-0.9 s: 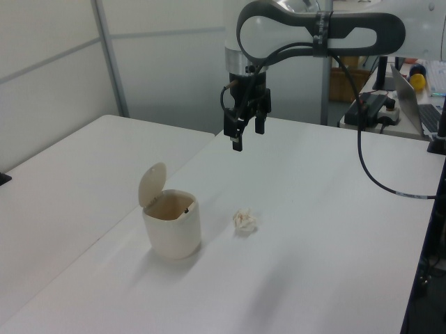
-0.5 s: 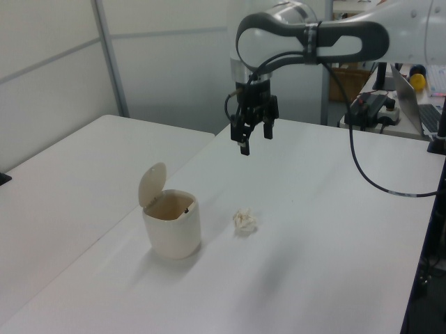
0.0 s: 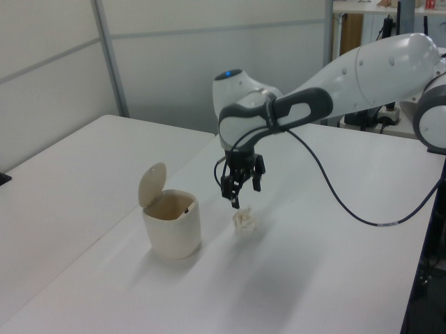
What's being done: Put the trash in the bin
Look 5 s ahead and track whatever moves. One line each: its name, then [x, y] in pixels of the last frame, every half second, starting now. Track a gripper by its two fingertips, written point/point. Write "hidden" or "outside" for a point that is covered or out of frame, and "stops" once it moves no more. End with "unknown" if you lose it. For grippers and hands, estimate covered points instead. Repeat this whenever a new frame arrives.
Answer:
crumpled white paper ball: [245, 221] [245, 221] [241, 214] [221, 188] [192, 180] [173, 191] hidden hidden hidden hidden hidden
gripper: [256, 190]/[236, 206] [256, 210]/[237, 226] [251, 215]/[240, 225] [231, 189]/[224, 194] [200, 180]/[192, 187] [179, 190]/[171, 197] [180, 185]/[161, 202] [219, 168]/[199, 186] [262, 137]/[242, 154] [269, 131]/[249, 145] [265, 133]/[247, 149]

